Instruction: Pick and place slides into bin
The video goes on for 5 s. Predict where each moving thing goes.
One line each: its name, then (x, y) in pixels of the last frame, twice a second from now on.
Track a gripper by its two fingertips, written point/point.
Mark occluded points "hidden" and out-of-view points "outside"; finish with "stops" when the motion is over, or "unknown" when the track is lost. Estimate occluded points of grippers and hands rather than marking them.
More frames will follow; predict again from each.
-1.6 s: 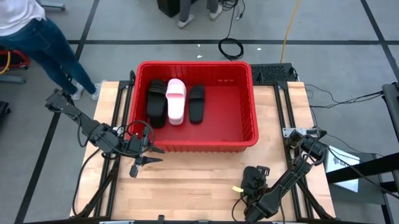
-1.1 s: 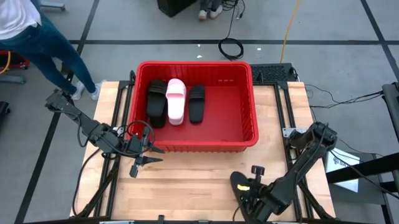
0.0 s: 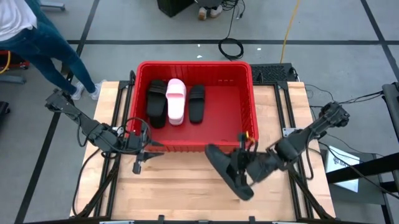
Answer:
dark gray slide sandal: (229, 172) (225, 140) (221, 108) (214, 97) (211, 94) (204, 94) (201, 96) (199, 98) (197, 99) (196, 98) (198, 96)
robot's left gripper: (165, 147)/(164, 154) (164, 132)/(164, 139) (163, 112)/(165, 118) (164, 97)/(166, 103) (162, 90)/(165, 95) stops
robot's right gripper: (221, 158)/(221, 158) (219, 124)/(219, 123) (220, 95)/(220, 95) (214, 85)/(214, 85) (211, 83)/(211, 83) (205, 82)/(205, 81) (201, 85)/(201, 85) (199, 87)/(199, 87) (196, 89)/(196, 89) (195, 87)/(196, 86) (198, 87)/(200, 83)

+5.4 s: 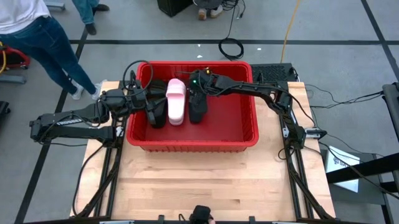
robot's left gripper: (165, 92)/(167, 97) (165, 92)/(167, 97) (165, 92)/(167, 97) (165, 92)/(167, 97) (164, 92)/(167, 97) (152, 90)/(154, 95) (147, 93)/(149, 98) (150, 101)/(151, 106) (150, 105)/(151, 110) stops
robot's right gripper: (192, 89)/(194, 84) (192, 93)/(194, 88) (191, 94)/(193, 89) (189, 97)/(190, 91) (190, 97)/(191, 91) (187, 101)/(188, 94) (188, 110)/(190, 104) (190, 132)/(190, 125) (213, 132)/(213, 124) (244, 123)/(243, 116) (250, 123)/(249, 116)

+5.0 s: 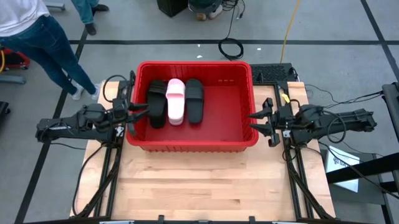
robot's left gripper: (149, 105)/(150, 110) (149, 112)/(150, 117) (148, 110)/(149, 115) (149, 112)/(150, 117) (151, 113)/(152, 118) (149, 116)/(149, 121) stops
robot's right gripper: (250, 123)/(249, 116) (250, 125)/(249, 118) (265, 127)/(262, 119) (269, 127)/(266, 120) (270, 128)/(267, 121) (269, 128)/(266, 121) (265, 129)/(263, 122) (263, 129)/(261, 123) (252, 136)/(251, 129) stops

